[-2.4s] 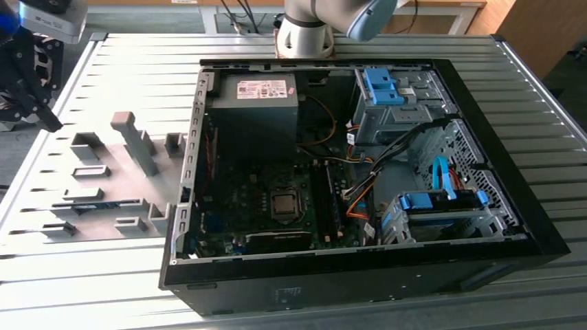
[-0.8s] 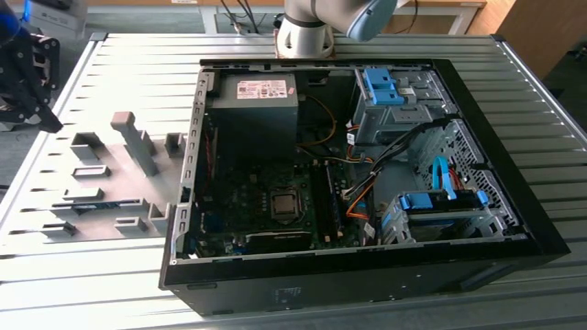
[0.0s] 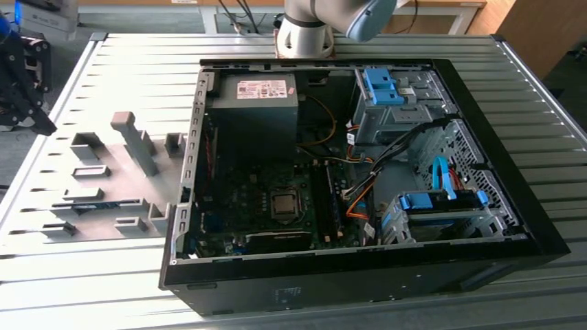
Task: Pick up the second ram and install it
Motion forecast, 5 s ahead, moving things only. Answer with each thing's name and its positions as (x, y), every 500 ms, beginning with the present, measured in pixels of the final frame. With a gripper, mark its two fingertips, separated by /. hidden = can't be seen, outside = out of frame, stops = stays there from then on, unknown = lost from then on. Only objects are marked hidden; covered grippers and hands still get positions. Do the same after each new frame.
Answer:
gripper: (52, 138)/(52, 138) (54, 140)/(54, 140) (58, 136)/(58, 137) (60, 137)/(60, 137) (61, 136)/(60, 138) (62, 135)/(59, 140) (63, 133)/(58, 142) stops

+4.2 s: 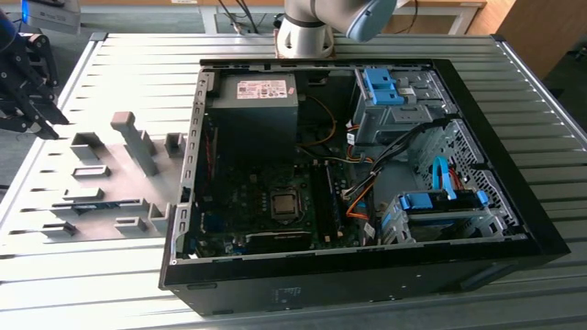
gripper: (64, 130)/(56, 144) (64, 130)/(56, 144) (64, 130)/(56, 144) (65, 131)/(56, 144) (66, 136)/(58, 150) (68, 142)/(61, 156) (70, 146)/(62, 160) stops

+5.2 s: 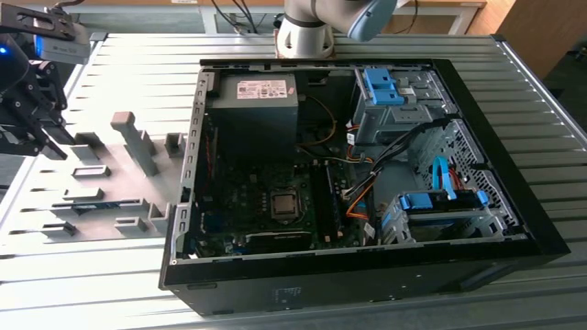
gripper: (72, 150)/(64, 164) (69, 152)/(62, 166) (70, 156)/(64, 169) (70, 156)/(64, 170) (70, 156)/(64, 170) (71, 157)/(65, 171) (73, 160)/(67, 173) (76, 163)/(70, 176) stops

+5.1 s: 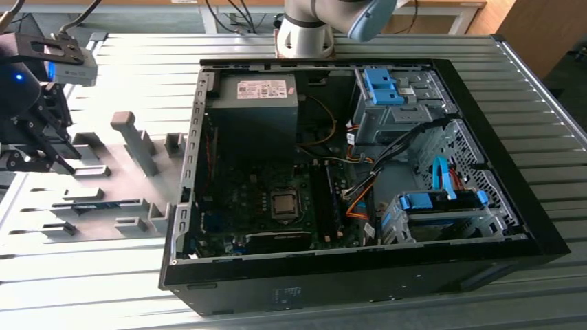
gripper: (77, 164)/(71, 177) (76, 166)/(71, 180) (78, 170)/(72, 183) (80, 172)/(75, 186) (81, 173)/(75, 187) (81, 175)/(76, 188) (83, 179)/(78, 192) (84, 183)/(79, 197) stops

